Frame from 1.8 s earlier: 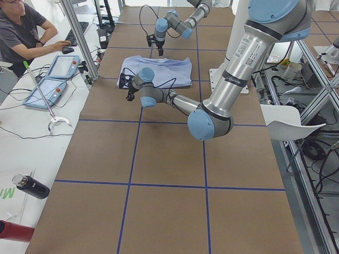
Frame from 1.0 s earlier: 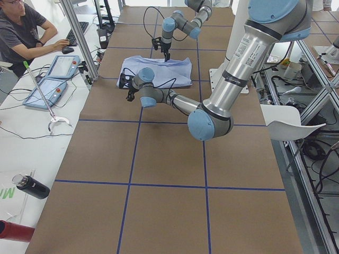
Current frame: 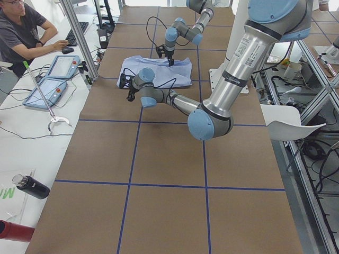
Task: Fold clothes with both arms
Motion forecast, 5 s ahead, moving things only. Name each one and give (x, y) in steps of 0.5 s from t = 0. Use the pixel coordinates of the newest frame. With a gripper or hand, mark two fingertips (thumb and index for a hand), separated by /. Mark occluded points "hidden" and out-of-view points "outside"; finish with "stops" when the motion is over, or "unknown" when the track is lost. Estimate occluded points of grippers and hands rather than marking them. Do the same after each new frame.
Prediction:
robot's left gripper: (128, 98)/(129, 86) (128, 98)/(129, 86) (128, 97)/(129, 85) (128, 96)/(129, 83) (133, 91)/(134, 79) (152, 87)/(151, 75) (177, 84)/(173, 72) (187, 85)/(183, 75) (186, 87)/(182, 78) stops
robot's right gripper: (170, 66)/(166, 57) (169, 64)/(166, 55) (167, 59)/(163, 51) (165, 56)/(162, 47) (168, 53)/(165, 45) (173, 49)/(170, 43) (175, 49)/(174, 45) (177, 49)/(177, 46) stops

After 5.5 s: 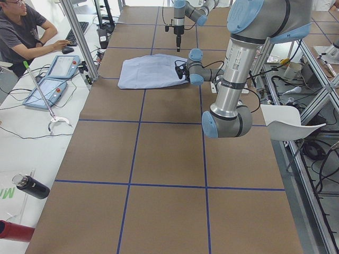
robot's right gripper: (179, 52)/(179, 49) (183, 60)/(185, 56) (186, 64)/(189, 59) (187, 67)/(191, 61) (187, 67)/(191, 61) (186, 67)/(192, 61) (186, 67)/(192, 62) (186, 67)/(192, 62) stops

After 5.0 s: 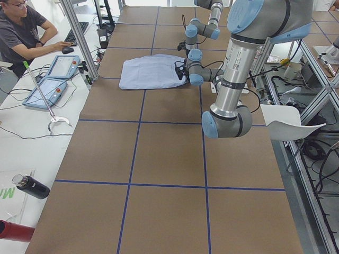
light blue shirt: (155, 72) (155, 72) (155, 72) (155, 72) (157, 72) (163, 72) (168, 72) (166, 73) (164, 73) (162, 74) (160, 74)
robot's left gripper: (187, 81)/(187, 81) (187, 81)/(187, 81) (187, 81)/(187, 81) (187, 81)/(187, 81) (187, 79)/(187, 79) (192, 73)/(192, 73) (200, 71)/(200, 70) (199, 69)/(199, 69) (181, 66)/(181, 66) (167, 71)/(167, 71) (160, 71)/(160, 71)
robot's right gripper: (188, 69)/(193, 64) (188, 69)/(193, 64) (188, 68)/(191, 65) (188, 67)/(189, 65) (188, 64)/(188, 64) (192, 62)/(192, 61) (202, 57)/(203, 56) (199, 52)/(199, 52) (186, 50)/(187, 50) (171, 48)/(172, 48) (161, 53)/(161, 52)

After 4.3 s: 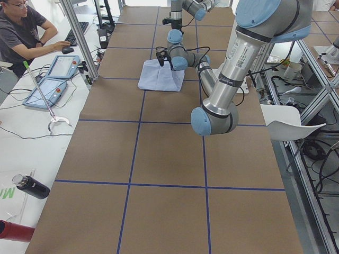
robot's left gripper: (173, 69)/(173, 69) (162, 70)/(162, 70) (158, 73)/(158, 73) (156, 76)/(155, 76) (151, 79)/(151, 79) (148, 80)/(147, 77) (145, 83)/(141, 72) (142, 89)/(139, 77) (138, 98)/(136, 86) (135, 102)/(134, 90) (135, 103)/(134, 90)
robot's right gripper: (178, 48)/(178, 48) (164, 51)/(164, 51) (158, 54)/(159, 54) (155, 58)/(156, 58) (153, 61)/(154, 61) (149, 61)/(152, 59) (146, 58)/(154, 55) (156, 69)/(161, 64) (156, 77)/(158, 70) (149, 82)/(150, 74) (142, 79)/(142, 72)

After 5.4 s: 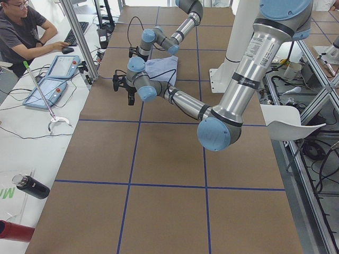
person's right-side hand: (64, 44)/(69, 44) (62, 41)/(68, 43) (60, 39)/(66, 41) (59, 39)/(65, 41) (58, 39)/(64, 40) (58, 39)/(64, 40) (58, 40)/(64, 41) (58, 41)/(64, 41) (58, 41)/(64, 42) stops
robot's left gripper: (129, 105)/(129, 92) (116, 125)/(121, 111) (113, 153)/(120, 138) (116, 175)/(123, 158) (122, 185)/(128, 166) (121, 189)/(128, 170) (123, 186)/(131, 168) (142, 186)/(149, 169) (151, 192)/(156, 174) (148, 185)/(154, 166) (148, 183)/(153, 165)
robot's right gripper: (139, 75)/(139, 67) (141, 53)/(142, 47) (151, 29)/(150, 24) (160, 15)/(159, 11) (165, 10)/(164, 6) (168, 9)/(168, 5) (170, 9)/(170, 4) (170, 9)/(170, 4) (173, 10)/(173, 6) (174, 9)/(175, 5) (175, 8)/(176, 4)

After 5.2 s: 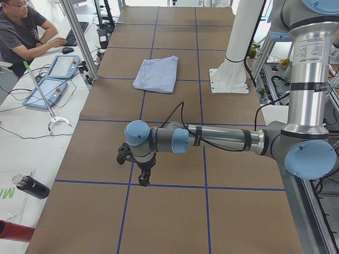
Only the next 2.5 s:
person's right-side hand: (61, 40)/(67, 41) (62, 41)/(68, 41) (64, 43)/(70, 42) (66, 43)/(72, 42) stops

